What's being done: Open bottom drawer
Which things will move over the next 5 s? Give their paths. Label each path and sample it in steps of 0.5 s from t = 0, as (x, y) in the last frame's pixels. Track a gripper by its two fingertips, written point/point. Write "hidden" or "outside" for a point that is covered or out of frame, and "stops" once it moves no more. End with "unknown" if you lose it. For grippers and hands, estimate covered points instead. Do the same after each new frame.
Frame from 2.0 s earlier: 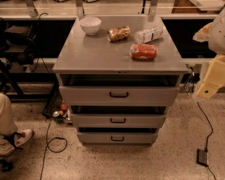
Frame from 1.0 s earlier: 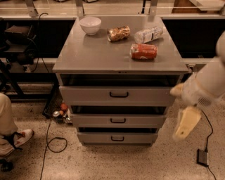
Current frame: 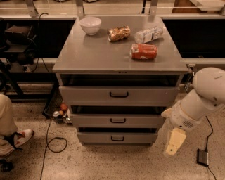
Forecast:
robot gripper with yellow fingers: (161, 115)/(167, 155) (160, 120)/(166, 156) (156, 125)/(162, 156) (153, 133)/(159, 162) (153, 136)/(158, 165) (152, 140)/(156, 167) (152, 140)/(155, 168) (146, 138)/(153, 167) (143, 136)/(151, 166) (142, 135)/(150, 165) (140, 133)/(148, 162)

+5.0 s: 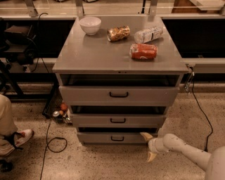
grey drawer with black handle: (117, 136) (117, 136) (117, 136) (117, 136) (117, 136) (117, 136) (117, 136) (117, 137) (117, 138) (118, 140) (117, 141)
robot gripper with yellow fingers: (140, 133)/(148, 162) (139, 131)/(145, 159) (138, 129)/(142, 156) (137, 128)/(138, 152) (136, 130)/(136, 145) (136, 131)/(135, 141) (136, 131)/(135, 141) (137, 132)/(136, 142) (138, 135)/(138, 144) (141, 139)/(141, 148) (143, 141)/(143, 150)

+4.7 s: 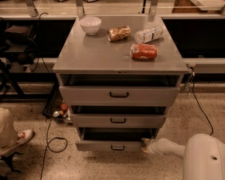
robot gripper with yellow fingers: (142, 139)/(142, 148) (144, 142)/(144, 150) (145, 143)/(144, 151) (145, 143)/(144, 151) (145, 143)/(144, 151) (145, 145)/(145, 153) (146, 146)/(145, 154) (146, 145)/(145, 157) (147, 143)/(146, 166) (145, 140)/(145, 168) (141, 140)/(142, 169)

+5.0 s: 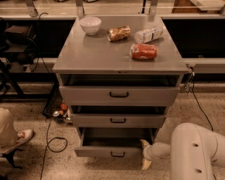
grey drawer with black handle: (117, 143) (117, 143) (117, 143) (118, 145) (118, 146) (118, 146) (118, 147) (118, 149) stops
robot gripper with yellow fingers: (141, 140)/(142, 169) (139, 143)/(140, 163) (139, 144)/(139, 156) (141, 148)/(141, 159) (142, 150)/(142, 161) (143, 151)/(143, 162) (144, 153)/(144, 163) (146, 155)/(146, 166) (147, 156)/(147, 167) (147, 157)/(147, 167) (147, 157)/(147, 169)

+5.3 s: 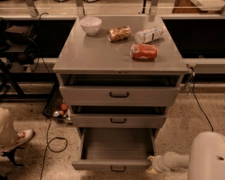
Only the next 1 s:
robot gripper with yellow fingers: (148, 158)/(146, 171) (150, 155)/(149, 179) (157, 149)/(156, 179)

